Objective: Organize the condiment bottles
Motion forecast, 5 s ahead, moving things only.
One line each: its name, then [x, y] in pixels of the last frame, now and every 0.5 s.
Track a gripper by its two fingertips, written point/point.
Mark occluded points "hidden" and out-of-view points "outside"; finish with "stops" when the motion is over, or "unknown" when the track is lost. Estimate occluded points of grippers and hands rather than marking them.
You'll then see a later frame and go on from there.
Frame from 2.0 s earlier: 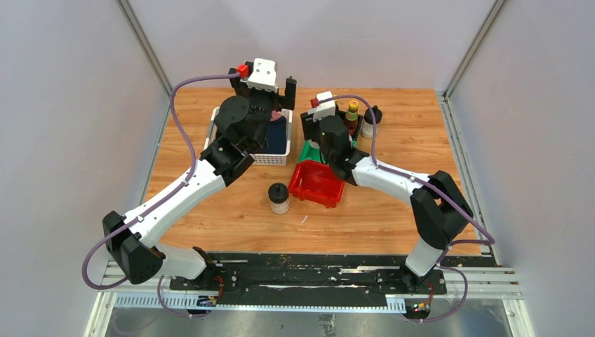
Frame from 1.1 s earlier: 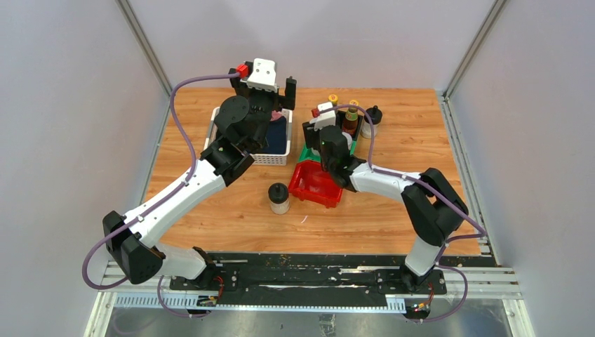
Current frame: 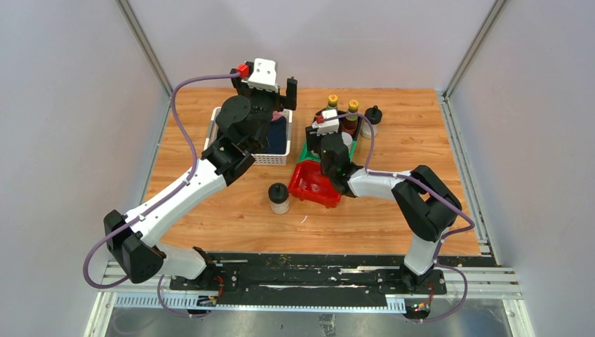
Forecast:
robot's left gripper: [258, 70]/[293, 77] [260, 71]/[295, 78] [261, 71]/[295, 78] [261, 71]/[295, 78] [261, 71]/[295, 78] [262, 71]/[296, 78] [262, 71]/[296, 78] [262, 71]/[296, 78] [262, 71]/[296, 78] [265, 65]/[300, 71] [276, 71]/[306, 75]
robot's right gripper: [310, 130]/[327, 127] [312, 130]/[328, 127] [312, 130]/[328, 127] [312, 130]/[329, 127] [311, 131]/[328, 128] [312, 131]/[329, 128] [311, 131]/[330, 127] [311, 128]/[330, 125] [311, 127]/[330, 124] [315, 110]/[337, 106] [343, 101]/[364, 100]

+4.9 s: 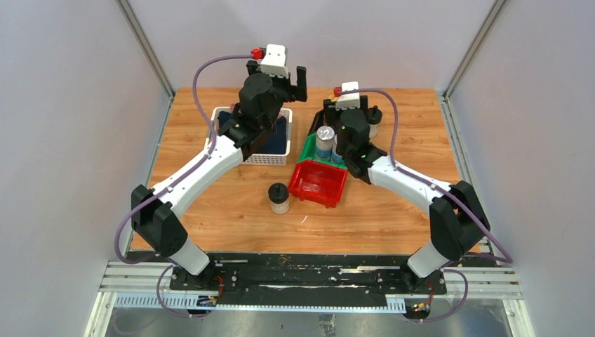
robot's left gripper: [274, 71]/[305, 75] [292, 83]/[319, 88] [307, 107]/[329, 119] [314, 117]/[331, 130] [319, 123]/[336, 137] [318, 125]/[335, 138] [319, 126]/[336, 138] [322, 125]/[336, 136] [320, 129]/[334, 139] [319, 130]/[331, 138] [315, 129]/[328, 137]
robot's right gripper: [335, 104]/[357, 101] [371, 95]/[392, 98] [379, 99]/[399, 103] [381, 101]/[401, 106] stops

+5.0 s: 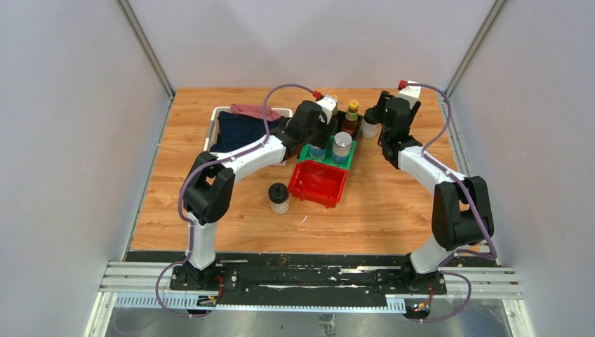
robot's left gripper: [315, 129]/[328, 137] [309, 126]/[329, 137] [308, 119]/[329, 129] [308, 98]/[332, 108] stops
robot's right gripper: [384, 104]/[403, 110] [382, 105]/[401, 110] [381, 105]/[400, 110] [378, 111]/[397, 115] [375, 113]/[393, 115] [369, 110]/[387, 112] [367, 112]/[385, 112] stops

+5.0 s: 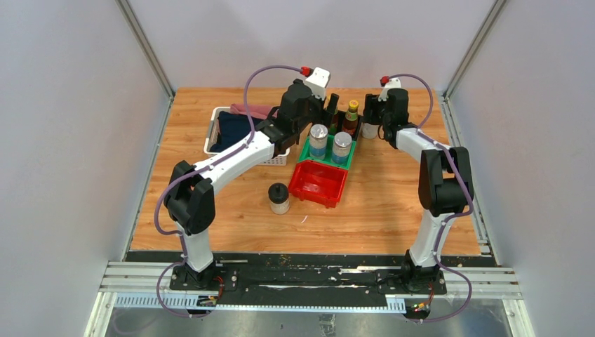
black-capped white shaker jar: [371, 122] [371, 122] [371, 122] [371, 122] [371, 122] [375, 119] [379, 115] [369, 115] hidden hidden [335, 167]
robot's left gripper: [311, 98]/[334, 107] [312, 98]/[335, 107] [312, 98]/[335, 107] [312, 98]/[335, 107] [309, 97]/[333, 106] [303, 97]/[330, 106] [296, 97]/[324, 105] [283, 106]/[311, 111] [280, 109]/[309, 112] [269, 110]/[299, 110] [259, 110]/[289, 108]
robot's right gripper: [364, 111]/[382, 111] [364, 112]/[382, 111] [365, 115]/[382, 114] [366, 115]/[382, 114] [366, 115]/[382, 114] [369, 109]/[385, 108] [376, 106]/[394, 105] [358, 108]/[377, 105] [340, 128]/[360, 121] [334, 148]/[353, 141] [325, 159]/[343, 152]

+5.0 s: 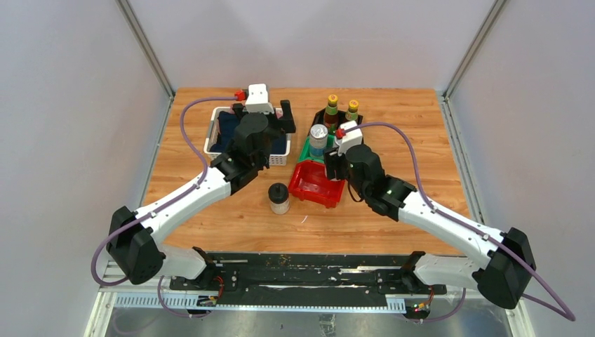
robot's right gripper: [326, 158]/[344, 152] [317, 167]/[334, 159] [318, 177]/[335, 170] [319, 182]/[335, 175] [319, 179]/[336, 174] [319, 180]/[336, 174] [316, 178]/[334, 171] [315, 175]/[334, 169] [316, 177]/[335, 170] [317, 178]/[333, 172] [321, 177]/[337, 172]

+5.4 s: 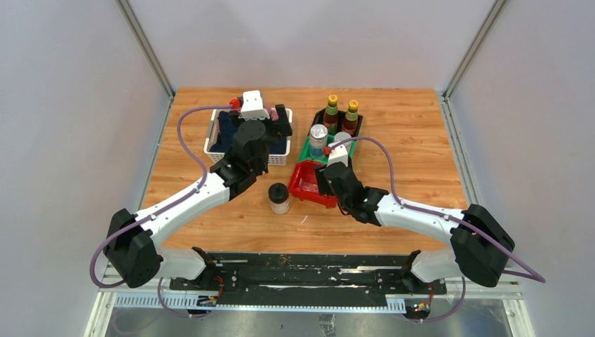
robot's left gripper: [255, 114]/[284, 111] [255, 115]/[285, 111] [255, 115]/[284, 111] [252, 130]/[282, 128] [260, 158]/[290, 161] [255, 166]/[284, 170] [249, 167]/[278, 171] [242, 162]/[272, 165] [240, 162]/[269, 165] [251, 164]/[281, 172] [258, 171]/[286, 182]
robot's right gripper: [321, 177]/[338, 172] [318, 178]/[340, 172] [317, 170]/[339, 163] [332, 95]/[360, 93] [353, 84]/[380, 82] [384, 73]/[413, 73] [382, 76]/[409, 74] [385, 65]/[413, 64] [382, 65]/[409, 63] [380, 66]/[408, 63] [376, 72]/[403, 69]

